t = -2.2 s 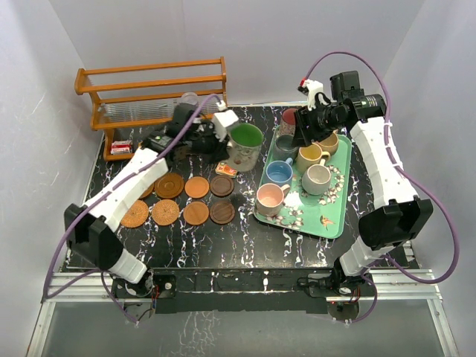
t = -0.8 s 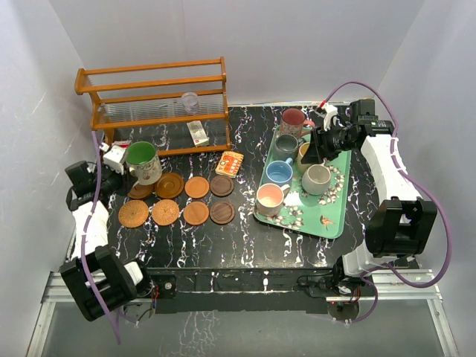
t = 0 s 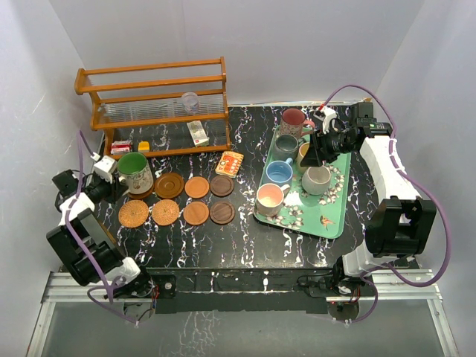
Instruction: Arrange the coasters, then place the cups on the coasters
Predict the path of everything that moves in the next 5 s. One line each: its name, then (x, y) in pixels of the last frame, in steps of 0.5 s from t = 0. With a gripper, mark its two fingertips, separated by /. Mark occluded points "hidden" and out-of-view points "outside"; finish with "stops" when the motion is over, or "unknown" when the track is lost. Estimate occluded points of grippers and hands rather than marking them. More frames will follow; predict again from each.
robot's left gripper: (125, 184)/(128, 185) (125, 185)/(128, 186) (124, 185)/(127, 187) (123, 187)/(127, 190) (113, 181)/(122, 188) (108, 168)/(125, 177) (150, 154)/(167, 165) (178, 159)/(193, 174) (181, 165)/(196, 182) stops
robot's right gripper: (301, 163)/(308, 159) (301, 164)/(308, 161) (301, 165)/(308, 161) (301, 165)/(308, 161) (305, 166)/(314, 161) (305, 166)/(315, 160) (285, 169)/(295, 162) (276, 187)/(284, 177) (278, 180)/(288, 170) (285, 178)/(295, 172) (288, 172)/(291, 171)

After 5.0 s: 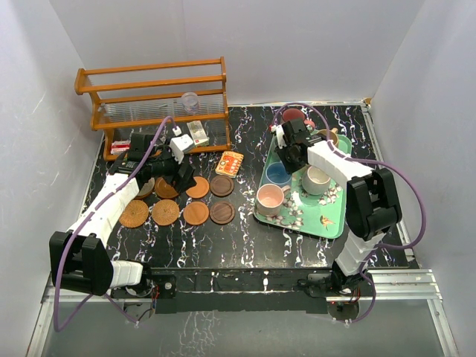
blue mug: (279, 175) (279, 174) (276, 168) (267, 160) (248, 176) (237, 201) (239, 204) (240, 206) (231, 197) (212, 179) (208, 176)
robot's left gripper: (183, 166)/(197, 183) (184, 166)/(197, 184) (188, 163)/(199, 183) (195, 156)/(203, 178) (209, 155)/(209, 175) (226, 179)/(223, 191) (229, 189)/(225, 199) (229, 191)/(228, 196) (225, 189)/(224, 193) (208, 172)/(208, 177) (199, 171)/(200, 175)
robot's right gripper: (288, 172)/(290, 170) (287, 170)/(289, 169) (285, 160)/(287, 159) (275, 144)/(277, 142) (249, 162)/(249, 159) (235, 186)/(234, 183) (235, 189)/(234, 186) (237, 189)/(236, 186) (238, 181)/(239, 172) (245, 173)/(248, 163) (230, 171)/(240, 158)

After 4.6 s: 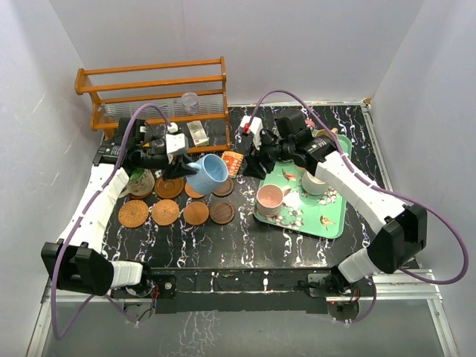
blue mug: (207, 174) (209, 177) (211, 178) (216, 176) (220, 171) (215, 166) (208, 168) (204, 171) (197, 176) (185, 181) (149, 192)
robot's left gripper: (197, 167)/(198, 171) (200, 170)/(200, 175) (201, 170)/(201, 175) (204, 163)/(209, 182) (209, 154)/(220, 161) (205, 152)/(215, 156) (203, 154)/(206, 154) (198, 157)/(201, 158) (198, 165)/(201, 166) (178, 169)/(181, 170) (136, 185)/(139, 186)
robot's right gripper: (242, 173)/(247, 160) (226, 169)/(236, 157) (220, 173)/(221, 171) (232, 165)/(233, 164) (231, 162)/(232, 161) (226, 157)/(228, 155) (220, 158)/(222, 156) (212, 166)/(218, 162) (211, 156)/(223, 150) (233, 142)/(246, 135) (253, 157)/(264, 149)

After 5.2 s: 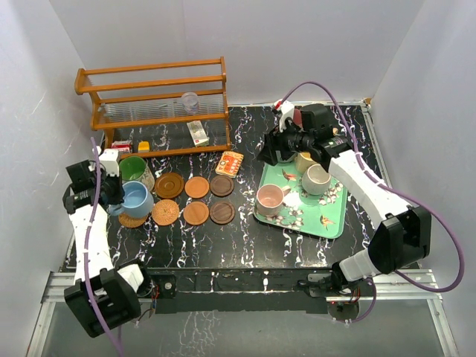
blue mug: (134, 200) (130, 204) (130, 206) stops
robot's left gripper: (121, 192)/(124, 192) (115, 197)/(118, 197) (115, 201)/(118, 200) (116, 202)/(119, 202) (115, 203)/(118, 203) (111, 203)/(118, 203) (97, 189)/(116, 189) (100, 164)/(123, 166) (143, 150)/(162, 158) (170, 156)/(186, 168) (175, 157)/(190, 170)
robot's right gripper: (257, 156)/(269, 147) (258, 155)/(269, 146) (259, 156)/(270, 147) (259, 157)/(271, 148) (259, 157)/(271, 148) (260, 157)/(271, 148) (264, 155)/(278, 146) (276, 154)/(291, 145) (290, 133)/(307, 126) (291, 114)/(306, 109) (293, 120)/(304, 115)

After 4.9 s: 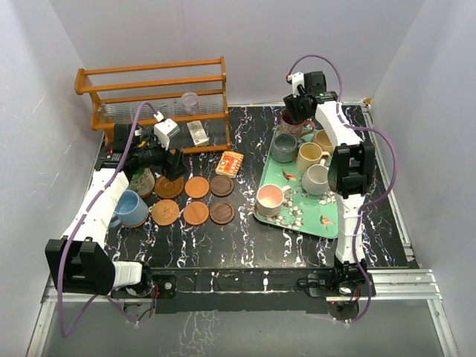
patterned pink mug with dark red interior: (294, 123) (293, 124) (293, 125) (294, 126) (294, 126) (293, 125) (296, 112) (296, 93) (286, 104) (281, 109) (276, 116)
robot's left gripper: (174, 157)/(189, 170) (177, 158)/(192, 172) (178, 163)/(193, 177) (179, 163)/(194, 178) (179, 163)/(195, 179) (178, 163)/(194, 179) (175, 156)/(194, 169) (201, 113)/(221, 120) (256, 106)/(276, 108) (265, 108)/(276, 109) (264, 114)/(266, 114)
robot's right gripper: (293, 120)/(305, 115) (298, 118)/(302, 116) (301, 119)/(303, 118) (300, 124)/(307, 122) (296, 124)/(304, 120) (297, 120)/(299, 119) (302, 111)/(305, 110) (314, 81)/(318, 80) (298, 101)/(301, 100) (291, 104)/(295, 104) (282, 113)/(288, 113)

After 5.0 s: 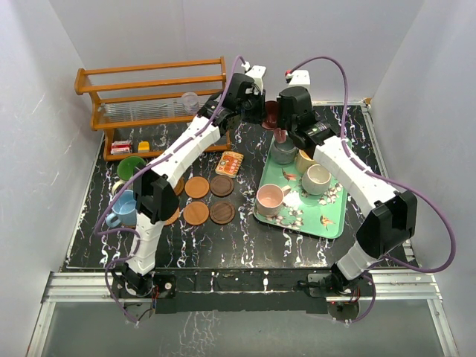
patterned pink mug with dark red interior: (276, 117) (266, 118) (207, 130) (188, 159) (171, 169) (165, 175) (165, 179) stops
robot's left gripper: (263, 114)/(266, 114) (253, 111)/(255, 112) (197, 119)/(199, 121) (184, 147)/(186, 149) (169, 157)/(170, 159) (165, 163)/(166, 165) (165, 168)/(166, 170) stops
robot's right gripper: (281, 114)/(287, 114) (267, 105)/(286, 105) (282, 118)/(306, 111) (284, 153)/(303, 140) (282, 159)/(300, 144) stops

